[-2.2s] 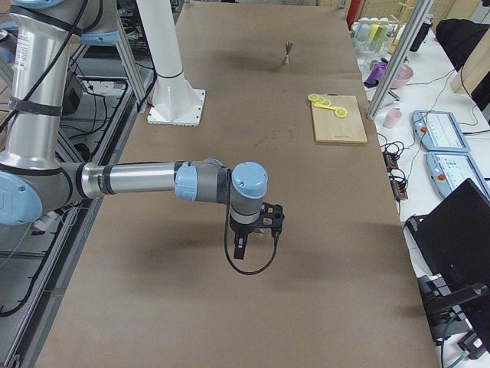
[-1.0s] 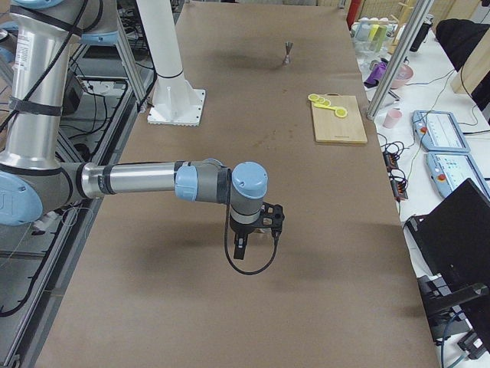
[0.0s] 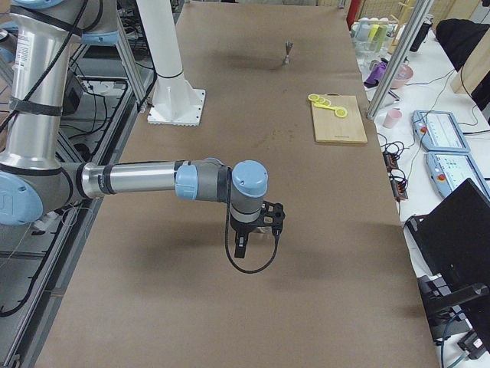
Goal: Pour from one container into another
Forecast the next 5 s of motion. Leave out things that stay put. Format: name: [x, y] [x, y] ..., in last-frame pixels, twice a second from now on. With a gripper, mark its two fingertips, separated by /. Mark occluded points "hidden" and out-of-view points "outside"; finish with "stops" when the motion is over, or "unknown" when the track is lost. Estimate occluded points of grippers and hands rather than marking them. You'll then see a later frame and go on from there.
robot's left gripper: outside outside outside outside outside outside outside [310, 9]/[309, 16] [296, 23]/[296, 30] [286, 24]/[288, 31] [277, 28]/[279, 36]
robot's right gripper: [243, 228]/[240, 254] [243, 227]/[240, 253] [243, 227]/[241, 253] [244, 227]/[241, 253] [244, 225]/[242, 251] [245, 221]/[243, 247] [246, 220]/[244, 246] [249, 213]/[251, 238] [249, 203]/[257, 226] [241, 205]/[256, 225] [235, 225]/[253, 242]

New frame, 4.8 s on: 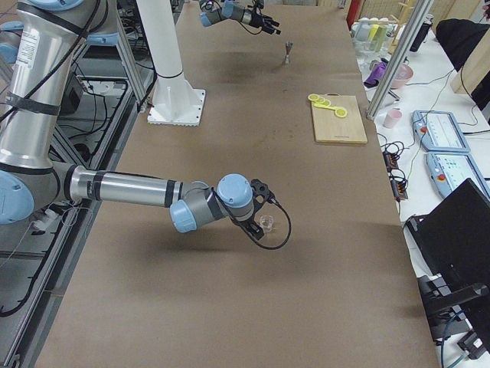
robot's left gripper: [280, 27]/[281, 34] [276, 30]/[278, 37] [278, 35]/[280, 43] [282, 39]/[285, 47] [286, 41]/[289, 49] [287, 44]/[291, 52] [288, 47]/[292, 55] [289, 49]/[293, 57] stops
robot's right gripper: [238, 215]/[255, 234] [233, 236]/[250, 255] [244, 235]/[260, 254] [250, 225]/[266, 243] [253, 219]/[267, 237] [258, 218]/[273, 235] [257, 216]/[272, 233] [258, 222]/[273, 238] [260, 219]/[274, 236] [261, 218]/[275, 234] [264, 220]/[273, 231]

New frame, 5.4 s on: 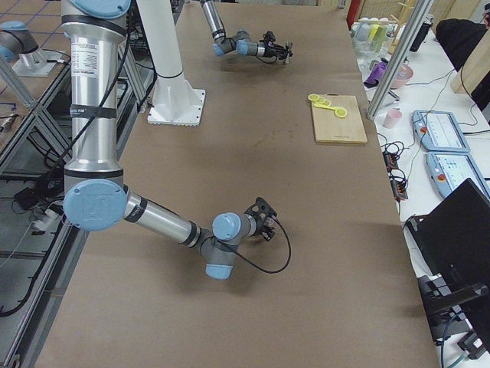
small clear glass cup: [268, 225] [275, 208] [281, 192] [288, 176] [287, 158] [286, 139] [284, 124] [280, 117] [277, 111] [275, 106] [274, 103]
robot's left gripper: [291, 54]/[292, 56] [291, 54]/[292, 56] [292, 53]/[293, 55] [293, 52]/[294, 54] [292, 52]/[293, 54] [292, 56]/[293, 57] [292, 62]/[292, 65] [288, 74]/[287, 77] [280, 87]/[278, 89] [281, 96]/[278, 97] [283, 105]/[280, 106]
robot's right gripper: [265, 221]/[273, 229] [265, 216]/[273, 224] [268, 200]/[278, 207] [281, 173]/[291, 178] [282, 152]/[292, 156] [283, 136]/[293, 139] [280, 123]/[290, 126] [277, 113]/[287, 116] [271, 111]/[281, 114] [270, 109]/[281, 112] [269, 105]/[279, 108]

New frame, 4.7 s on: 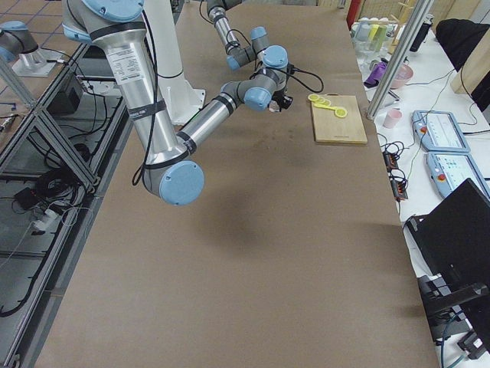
robot's left gripper: [283, 99]/[279, 101] [282, 107]/[278, 108] [281, 110]/[277, 111] stops

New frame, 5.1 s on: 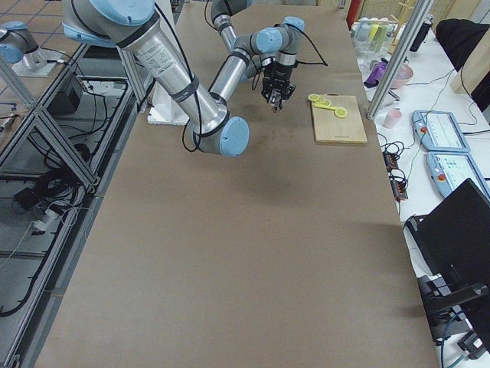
small clear glass cup: [275, 97] [275, 97] [275, 97] [276, 97] [278, 97] [278, 102] [276, 115] [275, 128] [271, 146] [267, 166] [265, 184]
steel jigger: [276, 103] [276, 103] [276, 103] [276, 103] [276, 103] [276, 103] hidden hidden hidden [277, 83] [277, 71]
robot's left gripper: [280, 111]/[276, 112] [281, 111]/[276, 112] [281, 111]/[276, 112] [280, 111]/[276, 112] [281, 111]/[277, 111] [281, 111]/[276, 111] [280, 111]/[276, 111] [281, 109]/[277, 110] [282, 102]/[278, 102] [282, 90]/[278, 91] [282, 78]/[278, 79]
robot's right gripper: [269, 104]/[279, 107] [269, 103]/[279, 106] [269, 103]/[279, 106] [270, 103]/[280, 106] [273, 104]/[283, 106] [272, 105]/[282, 107] [271, 111]/[282, 113] [272, 129]/[282, 132] [267, 148]/[277, 154] [266, 164]/[274, 172] [262, 187]/[269, 195]

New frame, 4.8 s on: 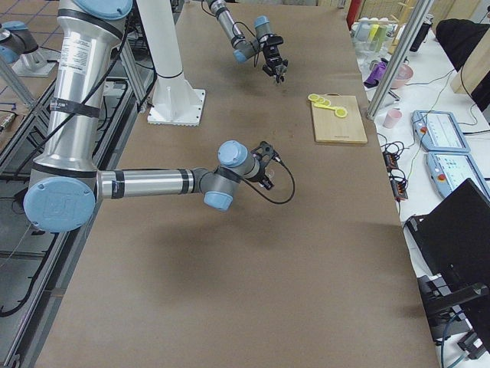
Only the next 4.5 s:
small clear glass cup: [265, 179] [264, 191] [264, 201] [265, 204] [266, 207] stops
steel jigger: [278, 76] [274, 62] [273, 50] [276, 42] [280, 37] [284, 36] [287, 34] [291, 34] [296, 39] [300, 44]
robot's left gripper: [282, 83]/[279, 84] [279, 68]/[276, 69] [274, 53]/[271, 55] [277, 44]/[275, 46] [284, 41]/[283, 44] [288, 41]/[288, 44] [291, 36]/[291, 38] [291, 33]/[292, 35] [297, 38]/[299, 40] [302, 45]/[304, 47]
robot's right gripper: [263, 178]/[271, 186] [260, 198]/[268, 206] [262, 201]/[269, 209] [265, 205]/[273, 213] [264, 207]/[271, 215] [263, 208]/[271, 216] [262, 209]/[270, 217] [262, 208]/[269, 216] [258, 205]/[271, 219] [257, 204]/[271, 219]

